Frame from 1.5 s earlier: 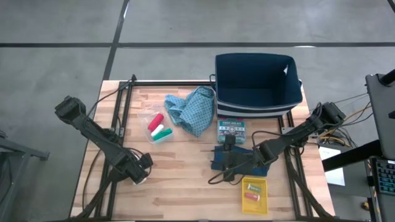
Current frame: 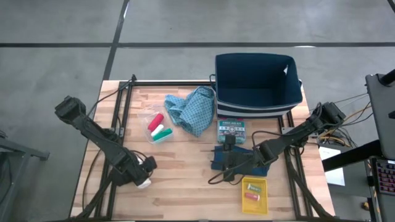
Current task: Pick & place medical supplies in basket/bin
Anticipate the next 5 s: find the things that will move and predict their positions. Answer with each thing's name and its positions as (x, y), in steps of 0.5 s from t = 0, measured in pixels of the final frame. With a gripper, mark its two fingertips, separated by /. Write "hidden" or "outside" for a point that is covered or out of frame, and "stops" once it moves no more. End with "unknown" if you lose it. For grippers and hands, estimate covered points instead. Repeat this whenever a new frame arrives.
white pill bottle with purple label: (142, 173) (156, 169) (169, 164) (179, 164) (181, 169) stops
robot's left gripper: (137, 179)/(148, 173) (155, 162)/(165, 160) (173, 153)/(179, 161) (183, 159)/(186, 174) (184, 162)/(186, 177) stops

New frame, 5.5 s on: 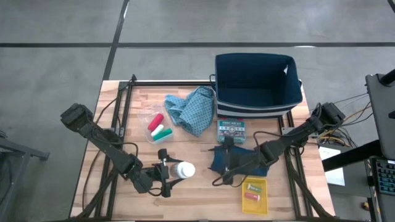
white pill bottle with purple label: (183, 170) (184, 170) (184, 171) (166, 181) (149, 187) (145, 185) (143, 182) (142, 181) (142, 182) (142, 182) (153, 182)
robot's left gripper: (184, 162)/(185, 178) (184, 162)/(185, 178) (184, 162)/(185, 178) (184, 162)/(185, 178) (184, 162)/(185, 179) (180, 169)/(180, 185) (144, 172)/(151, 183) (135, 176)/(141, 189) (135, 172)/(141, 185) (135, 173)/(142, 185) (146, 180)/(152, 191)

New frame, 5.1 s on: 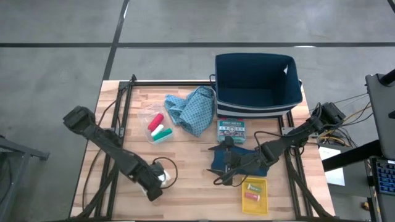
white pill bottle with purple label: (156, 183) (177, 178) (195, 186) (209, 189) (212, 187) (213, 186) (214, 187) (213, 186) stops
robot's left gripper: (150, 179)/(157, 191) (173, 177)/(176, 189) (193, 182)/(193, 196) (208, 184)/(206, 199) (211, 182)/(210, 197) (213, 179)/(213, 195) (211, 180)/(211, 195) stops

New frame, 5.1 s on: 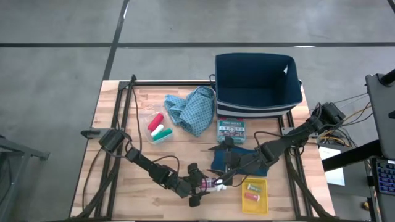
robot's left gripper: (208, 178)/(210, 193) (208, 178)/(210, 193) (208, 177)/(210, 193) (208, 177)/(210, 194) (196, 176)/(199, 193) (182, 167)/(186, 185) (178, 162)/(174, 181) (174, 164)/(167, 182) (174, 164)/(167, 182) (174, 164)/(168, 181) (174, 158)/(171, 176)

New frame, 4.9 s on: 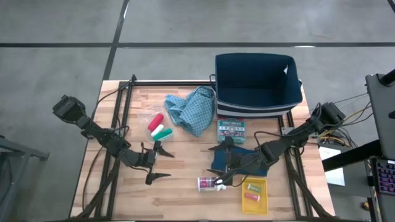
robot's right gripper: (207, 169)/(208, 150) (207, 169)/(208, 150) (207, 169)/(208, 150) (207, 169)/(208, 150) (207, 169)/(208, 150) (208, 174)/(208, 155) (215, 192)/(210, 171) (217, 202)/(211, 182) (216, 201)/(211, 182) (214, 197)/(210, 178) (213, 192)/(210, 175)

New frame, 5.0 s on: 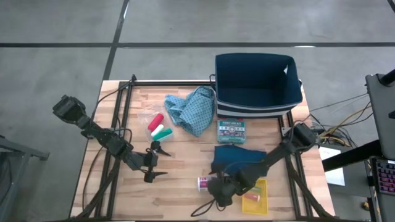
white pill bottle with purple label: (212, 184) (212, 184) (212, 185) (212, 184) (215, 183) (231, 181) (250, 186) (258, 193) stops
robot's right gripper: (213, 192)/(210, 175) (213, 192)/(210, 175) (214, 192)/(211, 179) (213, 191)/(211, 179) (212, 190)/(213, 177) (230, 189)/(236, 178) (247, 194)/(256, 188) (253, 199)/(263, 193) (254, 199)/(265, 194) (254, 197)/(264, 193) (252, 196)/(264, 191)

